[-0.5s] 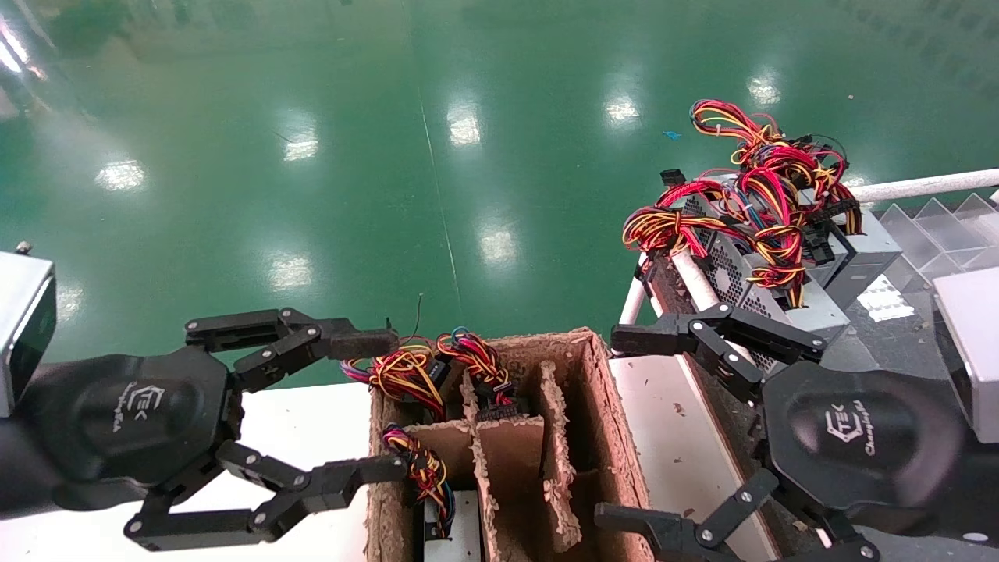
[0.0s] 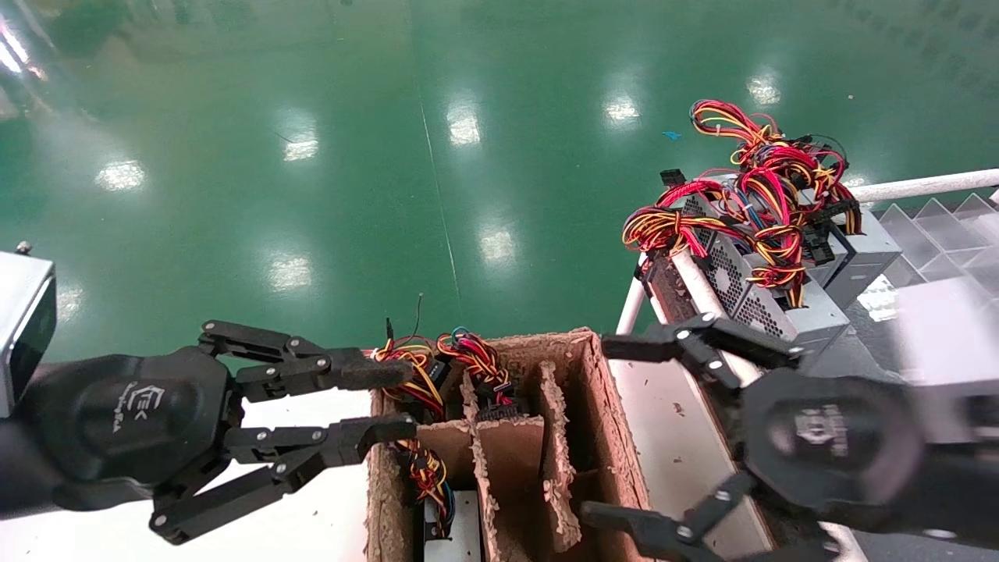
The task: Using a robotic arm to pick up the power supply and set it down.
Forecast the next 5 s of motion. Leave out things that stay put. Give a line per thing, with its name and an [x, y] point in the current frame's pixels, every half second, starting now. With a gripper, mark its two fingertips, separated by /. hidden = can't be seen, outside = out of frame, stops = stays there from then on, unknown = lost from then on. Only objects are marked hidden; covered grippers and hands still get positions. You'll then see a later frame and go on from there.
gray power supply with colored cables: [448, 528] [448, 528] [448, 528] [448, 528] [448, 528] [494, 415] [540, 303] [622, 272] [727, 296] [832, 320] [855, 317]
robot's left gripper: [390, 382]/[389, 313] [395, 355]/[395, 337] [395, 351]/[395, 340] [393, 368]/[393, 324] [380, 405]/[381, 296] [364, 430]/[367, 279] stops
robot's right gripper: [589, 511]/[599, 388] [514, 519]/[534, 430] [436, 542]/[458, 465] [410, 528]/[430, 469] [400, 502]/[412, 472] [398, 461]/[405, 446] [472, 281]/[482, 267] outside outside [942, 223]/[954, 212] [865, 230]/[875, 219]

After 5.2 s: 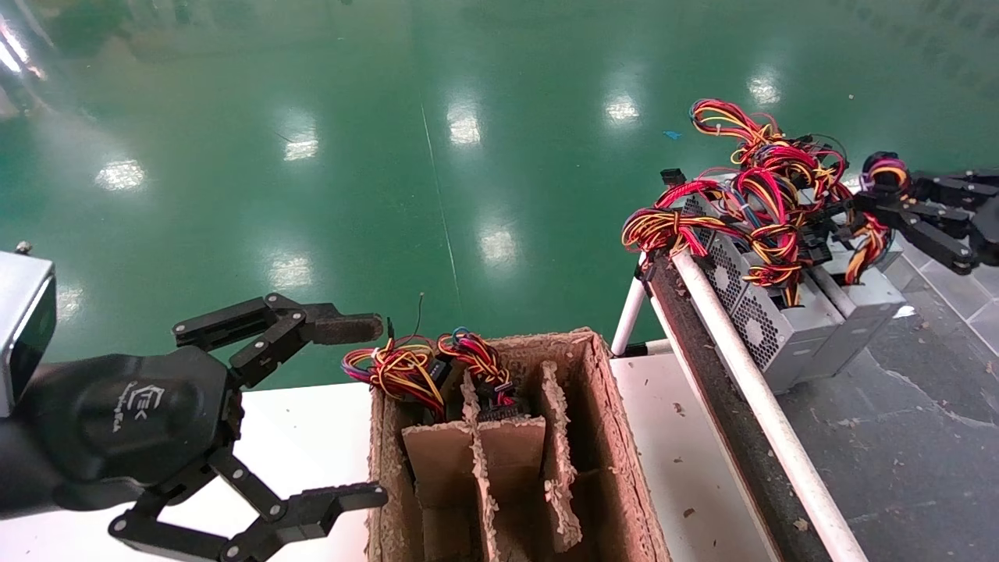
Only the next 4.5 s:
robot's right gripper: [852, 222]/[863, 212] [840, 214]/[854, 201] [803, 219]/[829, 188] [735, 271]/[768, 214] [678, 338]/[705, 259] [628, 434]/[644, 327] [604, 530]/[608, 388] [605, 524]/[609, 385] stops

